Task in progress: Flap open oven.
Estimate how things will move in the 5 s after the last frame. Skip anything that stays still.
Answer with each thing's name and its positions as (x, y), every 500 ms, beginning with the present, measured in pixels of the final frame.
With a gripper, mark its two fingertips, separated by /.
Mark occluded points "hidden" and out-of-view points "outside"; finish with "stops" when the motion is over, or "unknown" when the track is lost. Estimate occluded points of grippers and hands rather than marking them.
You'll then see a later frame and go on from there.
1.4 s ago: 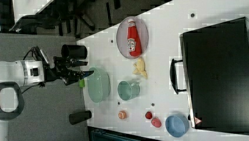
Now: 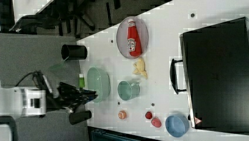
oven door with black handle: (184, 77) (184, 77) (184, 77) (184, 77) (184, 77) (184, 77) (181, 76) (178, 75) stops
black robot gripper: (96, 92)/(98, 96) (125, 87)/(125, 91) (154, 82)/(152, 86) (180, 78)/(176, 81) (183, 78)/(179, 81) (185, 77)/(182, 78) (178, 77)/(175, 78) (170, 77)/(167, 78) (165, 77)/(162, 77) (164, 75)/(160, 75) (142, 77)/(140, 79)

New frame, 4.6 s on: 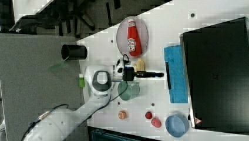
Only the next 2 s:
black robot gripper: (164, 75)/(160, 75) (138, 78)/(137, 79) (112, 84)/(113, 87) (93, 88)/(95, 92) (88, 89)/(89, 93)

